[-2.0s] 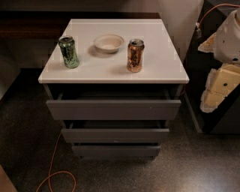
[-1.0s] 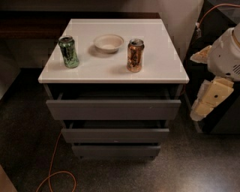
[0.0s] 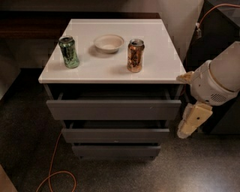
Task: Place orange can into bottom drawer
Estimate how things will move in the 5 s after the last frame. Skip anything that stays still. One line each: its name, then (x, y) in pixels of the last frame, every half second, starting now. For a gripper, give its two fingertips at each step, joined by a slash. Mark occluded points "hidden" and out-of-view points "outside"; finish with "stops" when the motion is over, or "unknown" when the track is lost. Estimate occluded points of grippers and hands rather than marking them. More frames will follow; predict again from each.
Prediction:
robot gripper: (177, 78)/(181, 136) (162, 94)/(168, 148) (149, 110)/(157, 160) (143, 118)/(152, 166) (139, 130)/(148, 174) (136, 131)/(146, 174) (134, 132)/(144, 174) (131, 137)/(140, 176) (129, 141)/(137, 178) (127, 146)/(135, 181) (125, 150)/(133, 184)

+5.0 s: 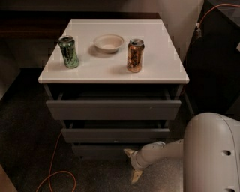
gray drawer: (116, 147) (116, 147) (116, 147) (116, 147) (116, 147) (116, 147) (116, 147) (116, 149) (116, 151) (116, 153) (116, 154)
robot gripper: (125, 150)/(133, 184) (124, 149)/(132, 182) (126, 147)/(133, 179) (127, 145)/(133, 175) (129, 143)/(132, 172) (130, 143)/(131, 169) (130, 144)/(129, 164) (129, 147)/(129, 161) (129, 150)/(129, 157) (128, 153)/(128, 160) (128, 156)/(128, 163)

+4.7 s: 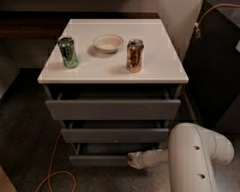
gray drawer: (116, 153) (116, 155) (116, 156) (116, 157) (116, 159) stops
robot gripper: (128, 155)/(128, 161) (127, 157)/(127, 164) (127, 159)/(127, 166) (127, 160)/(127, 167) (125, 163)/(125, 174) (124, 162)/(124, 180) (124, 154)/(124, 181) (124, 158)/(123, 170) (125, 159)/(125, 162) stops

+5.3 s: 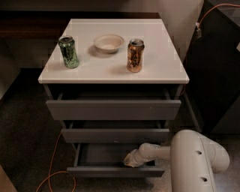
gray drawer: (116, 160) (116, 161) (116, 163) (116, 166) (116, 169) stops
robot gripper: (125, 161)/(125, 164) (124, 163)/(124, 165) (123, 166)/(123, 169) (122, 170)/(122, 173) (121, 174)/(121, 177) (120, 172)/(121, 175) (120, 169)/(120, 173) (119, 155)/(121, 184) (119, 146)/(122, 187) (121, 140)/(126, 183) (121, 138)/(127, 182)

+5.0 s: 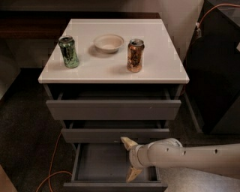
robot gripper: (121, 138)/(127, 182) (125, 132)/(129, 180) (130, 126)/(134, 177) (139, 111)/(143, 163) (148, 96)/(151, 150) (156, 84)/(156, 138) (158, 78)/(158, 134) (157, 73)/(156, 127) (154, 64)/(149, 114) (152, 53)/(141, 98) (153, 45)/(135, 84)

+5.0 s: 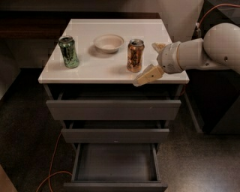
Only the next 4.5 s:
orange can: (135, 56) (135, 56) (135, 56) (135, 56) (134, 57) (128, 64) (124, 72) (123, 85) (123, 100) (124, 111)
robot gripper: (153, 45)/(135, 84) (153, 40)/(130, 75) (147, 37)/(123, 68) (141, 40)/(123, 60) (135, 44)/(124, 57) (127, 49)/(118, 65) (122, 56)/(114, 75) (120, 70)/(113, 89) (119, 85)/(113, 104) (120, 97)/(114, 115)

